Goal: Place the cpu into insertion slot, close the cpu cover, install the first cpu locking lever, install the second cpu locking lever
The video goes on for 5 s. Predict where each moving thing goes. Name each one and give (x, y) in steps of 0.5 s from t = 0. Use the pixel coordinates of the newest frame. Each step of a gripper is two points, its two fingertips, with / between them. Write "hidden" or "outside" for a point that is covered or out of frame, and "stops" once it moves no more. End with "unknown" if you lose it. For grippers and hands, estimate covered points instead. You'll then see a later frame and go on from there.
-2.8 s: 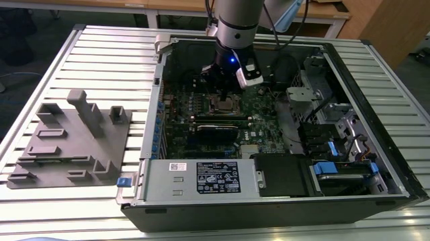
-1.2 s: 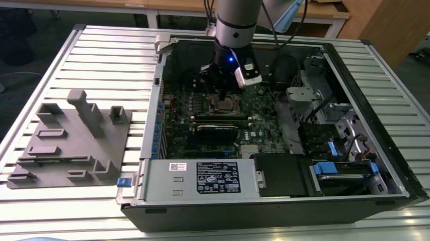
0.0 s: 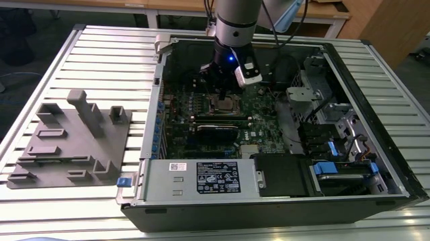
gripper: (223, 98)/(222, 98) (221, 98)/(221, 98) (221, 98)/(220, 98) (219, 98)/(219, 98) (218, 99)/(218, 99) (217, 100)/(217, 100) (217, 100)/(217, 100) (216, 101)/(216, 101) stops

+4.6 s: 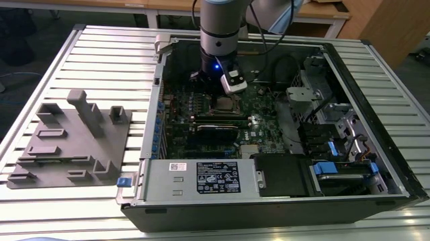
gripper: (215, 103)/(214, 103) (214, 103)/(214, 103) (214, 103)/(214, 103) (213, 104)/(213, 104) (213, 104)/(213, 104) (213, 104)/(213, 104) (214, 102)/(213, 102) (214, 100)/(214, 100) (214, 98)/(214, 98) (214, 95)/(214, 95) (215, 92)/(215, 92)

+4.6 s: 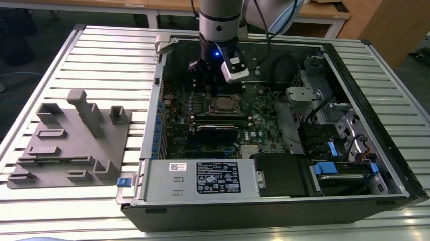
gripper: (215, 94)/(214, 94) (215, 92)/(215, 92) (215, 90)/(215, 90) (214, 90)/(214, 90) (210, 90)/(209, 90) (204, 90)/(204, 90) (201, 90)/(201, 90) (201, 90)/(201, 90) (201, 90)/(201, 90) (205, 90)/(205, 90) (212, 91)/(212, 91)

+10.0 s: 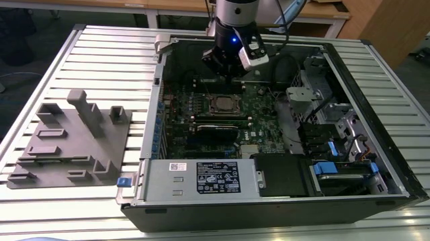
gripper: (228, 86)/(228, 86) (225, 86)/(225, 86) (216, 86)/(216, 86) (207, 86)/(207, 86) (200, 87)/(200, 87) (197, 86)/(197, 86) (197, 84)/(197, 84) stops

